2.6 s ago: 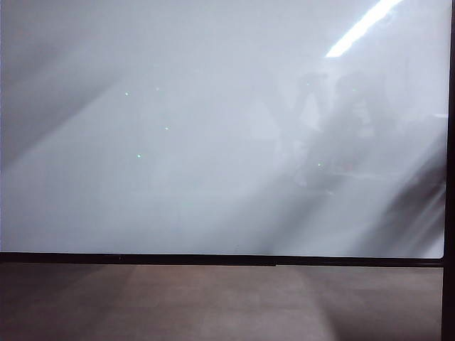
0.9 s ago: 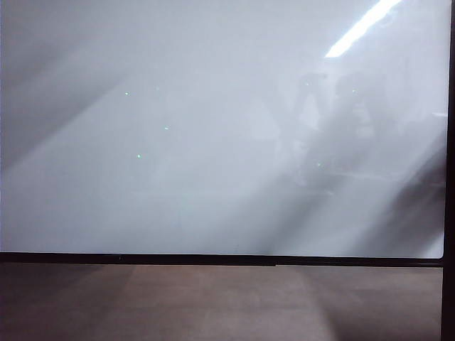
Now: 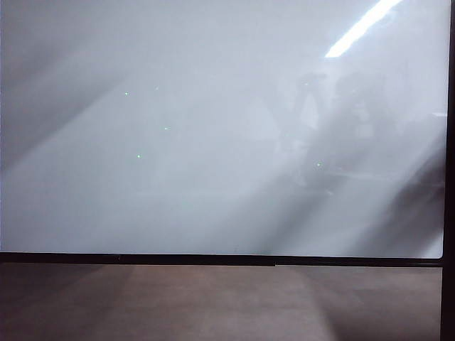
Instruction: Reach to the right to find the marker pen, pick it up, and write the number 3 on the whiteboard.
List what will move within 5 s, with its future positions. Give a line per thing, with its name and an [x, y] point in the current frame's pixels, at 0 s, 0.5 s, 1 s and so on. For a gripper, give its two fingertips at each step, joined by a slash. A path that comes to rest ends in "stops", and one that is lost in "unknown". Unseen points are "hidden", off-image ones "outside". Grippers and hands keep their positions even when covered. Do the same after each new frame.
white marker pen: hidden hidden hidden hidden hidden hidden hidden hidden [252, 2] [254, 2] [261, 2]

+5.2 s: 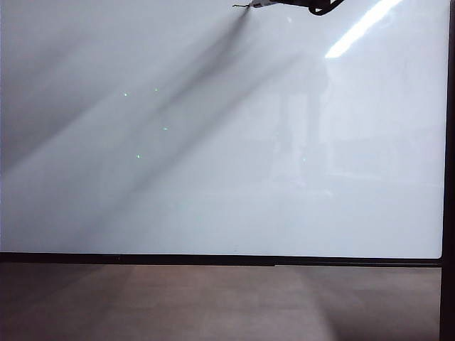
white marker pen: [267, 1] [270, 12] [264, 19] [255, 20] [256, 20] [264, 19] [272, 20] [273, 29] [269, 38] [260, 39] [253, 40]
right gripper: [272, 1]/[271, 0] [271, 14]/[271, 10] [265, 21]/[265, 15] [257, 22]/[258, 16] [258, 22]/[258, 16] [264, 21]/[265, 15] [271, 22]/[271, 16] [271, 32]/[272, 26] [269, 41]/[270, 34] [261, 42]/[262, 36] [255, 43]/[256, 37]

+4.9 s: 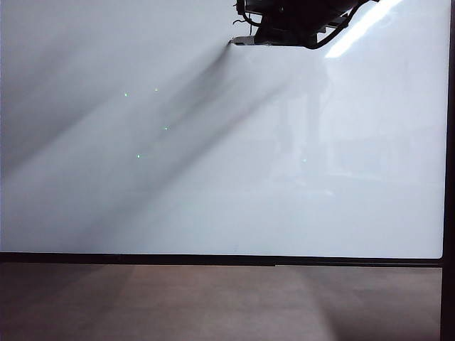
white marker pen: [253, 40] [254, 40] [255, 41] [258, 43] [264, 43] [268, 45] [274, 39] hidden hidden hidden hidden
right gripper: [255, 43]/[256, 37] [255, 43]/[256, 36] [257, 44]/[258, 38] [260, 47]/[262, 40] [265, 47]/[266, 40] [269, 50]/[271, 43] [276, 43]/[277, 36] outside outside outside outside

